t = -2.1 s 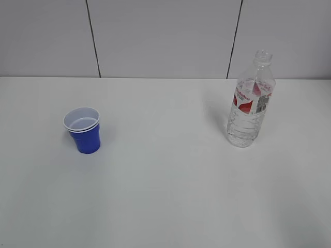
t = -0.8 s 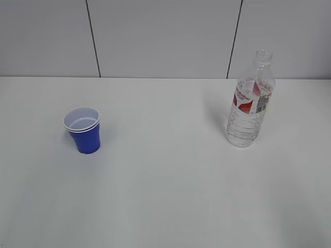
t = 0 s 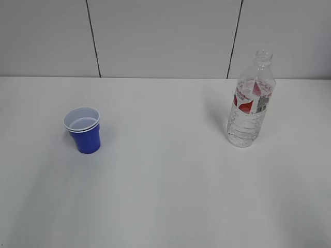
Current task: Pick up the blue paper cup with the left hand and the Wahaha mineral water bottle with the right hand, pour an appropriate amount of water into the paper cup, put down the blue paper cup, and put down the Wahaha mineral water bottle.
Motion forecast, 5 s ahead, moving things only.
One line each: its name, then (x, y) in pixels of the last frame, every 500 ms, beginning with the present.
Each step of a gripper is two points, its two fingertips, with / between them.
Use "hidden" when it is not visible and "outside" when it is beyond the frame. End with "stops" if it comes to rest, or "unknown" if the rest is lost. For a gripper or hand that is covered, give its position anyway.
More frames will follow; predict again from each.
robot's left gripper: outside outside outside/(2, 63) (14, 87)/(31, 88) (29, 117)/(48, 119) (42, 135)/(65, 140) (52, 141)/(73, 148) (70, 140)/(90, 149) (74, 139)/(95, 146) (76, 136)/(98, 143) (80, 130)/(101, 137)
robot's right gripper: outside outside outside (329, 66)/outside (321, 71)/outside (329, 58)/outside outside outside outside outside outside

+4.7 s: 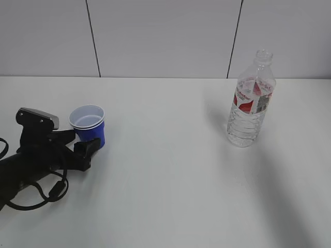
blue paper cup: (88, 127) (89, 126) (89, 126) (88, 125) (88, 125) (86, 122) (73, 111) (50, 90) (33, 69) (33, 70) (34, 73)
robot's left gripper: (78, 136)/(99, 142) (81, 134)/(102, 141) (84, 131)/(104, 137) (86, 126)/(106, 132) (88, 128)/(104, 133) (89, 129)/(104, 133) (78, 120)/(95, 125) (51, 93)/(70, 101) (32, 71)/(53, 81) (34, 73)/(54, 85) (34, 76)/(54, 88)
robot's right gripper: outside outside outside outside outside outside outside (326, 9)/outside (312, 1)/outside outside (281, 44)/(310, 35)

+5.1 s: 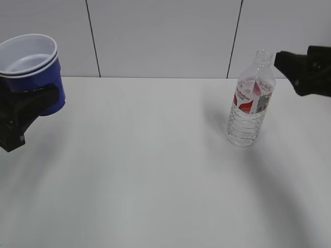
robot's right gripper: (277, 60)/(305, 52) (279, 86)/(307, 82) (280, 82)/(314, 73) (283, 69)/(316, 61) (274, 83)/(309, 74) (260, 113)/(290, 107) (253, 117)/(281, 111) (246, 109)/(273, 103) (240, 112)/(265, 106) (238, 106)/(263, 101) (237, 101)/(261, 96)

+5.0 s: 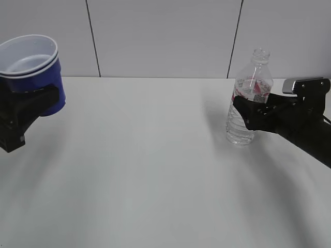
blue paper cup: (35, 75) (35, 75) (35, 75) (35, 75) (35, 75) (35, 75) (35, 75) (35, 75) (38, 79) (101, 97) (133, 99)
clear water bottle with red and white label: (249, 99) (249, 99) (248, 99) (247, 99) (247, 99) (247, 99) (247, 99) (248, 99) (249, 98) (259, 77) (257, 48)
robot's left gripper: (35, 78)/(55, 90) (35, 78)/(55, 90) (35, 78)/(55, 90) (35, 78)/(55, 90) (35, 78)/(55, 90) (35, 78)/(55, 90) (35, 78)/(55, 90) (35, 78)/(55, 90) (41, 83)/(60, 93) (103, 102)/(117, 109) (137, 102)/(146, 114)
robot's right gripper: (237, 101)/(261, 96) (235, 102)/(258, 96) (232, 106)/(255, 100) (231, 107)/(254, 100) (230, 111)/(254, 104) (229, 110)/(253, 103) (227, 109)/(250, 103) (230, 109)/(247, 104) (230, 107)/(246, 105) (240, 88)/(258, 85) (241, 60)/(261, 51)

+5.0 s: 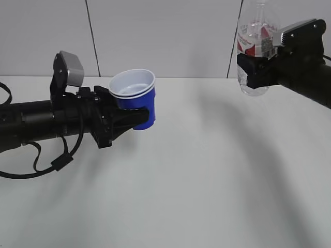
blue paper cup: (135, 99) (160, 96) (169, 105) (182, 116) (181, 115) (180, 115) (180, 114) (181, 115) (183, 116) (183, 119) (183, 120)
clear water bottle with red and white label: (257, 45) (243, 31) (235, 38) (230, 47) (228, 52) (227, 58) stops
robot's left gripper: (140, 102)/(149, 114) (162, 99)/(171, 112) (174, 108)/(182, 120) (184, 120)/(191, 134) (183, 119)/(191, 132) (182, 118)/(189, 131) (182, 116)/(189, 129) (183, 118)/(190, 132) (184, 118)/(191, 132) (184, 121)/(191, 135) (185, 123)/(191, 137)
robot's right gripper: (240, 58)/(259, 47) (231, 49)/(248, 32) (226, 58)/(238, 35) (221, 60)/(231, 36) (221, 63)/(229, 38) (220, 66)/(226, 41) (221, 66)/(225, 41) (222, 66)/(224, 41) (222, 66)/(224, 41) (222, 63)/(224, 39) (222, 62)/(224, 38)

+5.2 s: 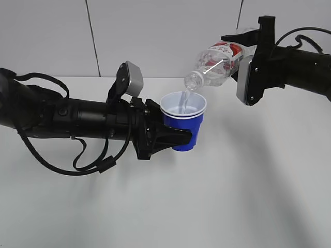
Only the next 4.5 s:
blue paper cup: (183, 120) (183, 121) (183, 121) (183, 121) (183, 121) (183, 121) (183, 121) (183, 121) (176, 107) (169, 90)
clear water bottle with red and white label: (226, 59) (225, 58) (225, 57) (225, 56) (225, 56) (226, 56) (225, 55) (225, 54) (228, 41) (231, 25)
robot's left gripper: (185, 123)/(191, 137) (185, 123)/(191, 137) (185, 123)/(191, 137) (185, 123)/(191, 137) (185, 123)/(191, 137) (184, 123)/(191, 137) (184, 123)/(191, 137) (184, 123)/(191, 137) (182, 114)/(190, 127) (169, 91)/(180, 102)
robot's right gripper: (222, 62)/(224, 38) (222, 62)/(224, 37) (222, 59)/(224, 35) (222, 59)/(224, 34) (222, 58)/(224, 34) (222, 58)/(224, 34) (222, 57)/(224, 33) (222, 57)/(224, 33) (216, 52)/(227, 26) (216, 44)/(233, 26)

